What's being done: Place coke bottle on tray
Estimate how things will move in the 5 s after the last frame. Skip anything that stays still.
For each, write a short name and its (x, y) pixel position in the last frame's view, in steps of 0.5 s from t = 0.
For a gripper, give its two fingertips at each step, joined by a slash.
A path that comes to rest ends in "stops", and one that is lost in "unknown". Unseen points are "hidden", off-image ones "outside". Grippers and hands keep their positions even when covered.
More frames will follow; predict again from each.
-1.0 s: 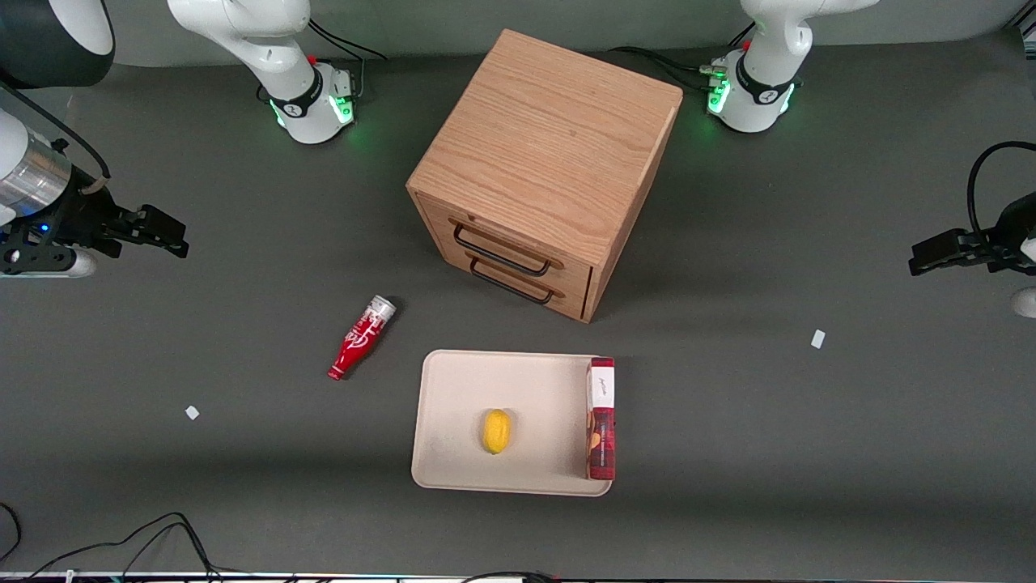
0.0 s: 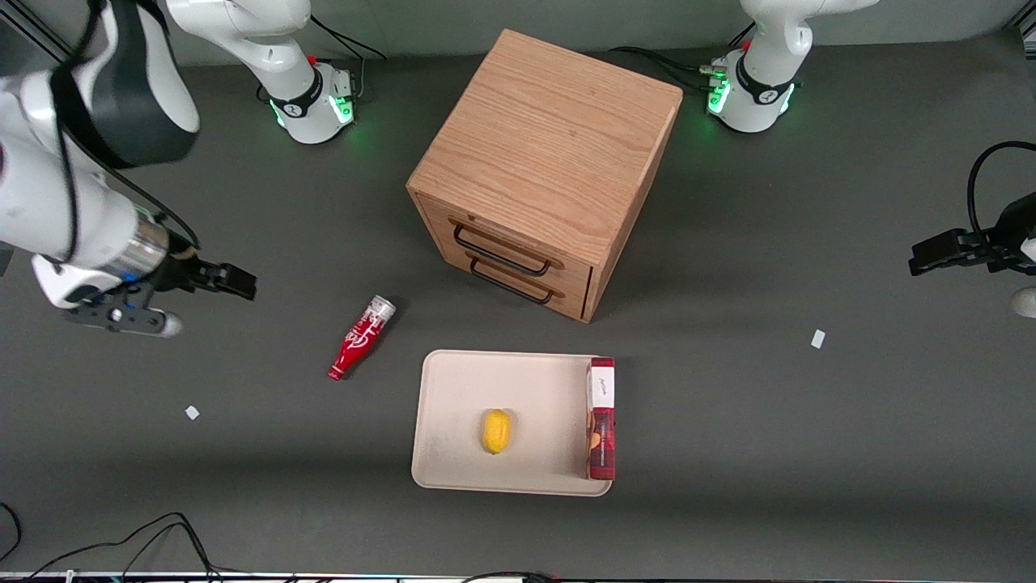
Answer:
red coke bottle: (363, 337) (363, 337) (363, 337) (363, 337) (363, 337) (367, 341) (352, 353) (329, 376) (348, 410) (397, 423) (426, 418)
gripper: (197, 287)/(251, 294) (256, 318)/(303, 332) (304, 318)/(343, 338) (336, 327)/(370, 348) (350, 329)/(383, 350) (360, 336)/(379, 348) (348, 346)/(368, 359) (308, 368)/(333, 381) (329, 408)/(359, 414) (394, 424)/(422, 425) (414, 415)/(442, 415)

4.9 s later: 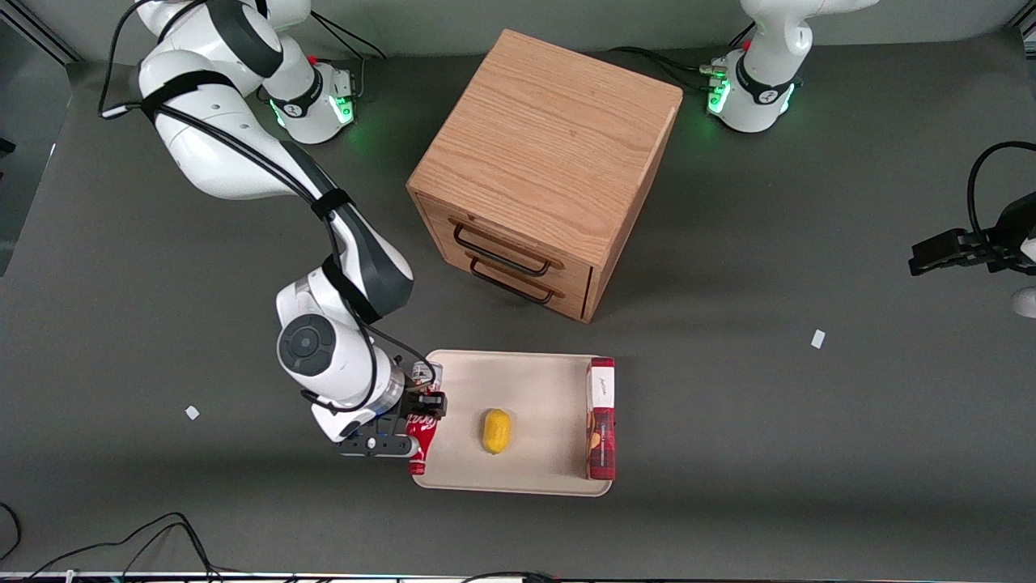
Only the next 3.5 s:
gripper: (411, 415)/(438, 416) (425, 418)/(451, 417) (423, 427)/(449, 426) (414, 430)/(453, 430) (390, 433)/(435, 434) (288, 389)/(342, 390) (189, 320)/(244, 320) (143, 227)/(199, 231)

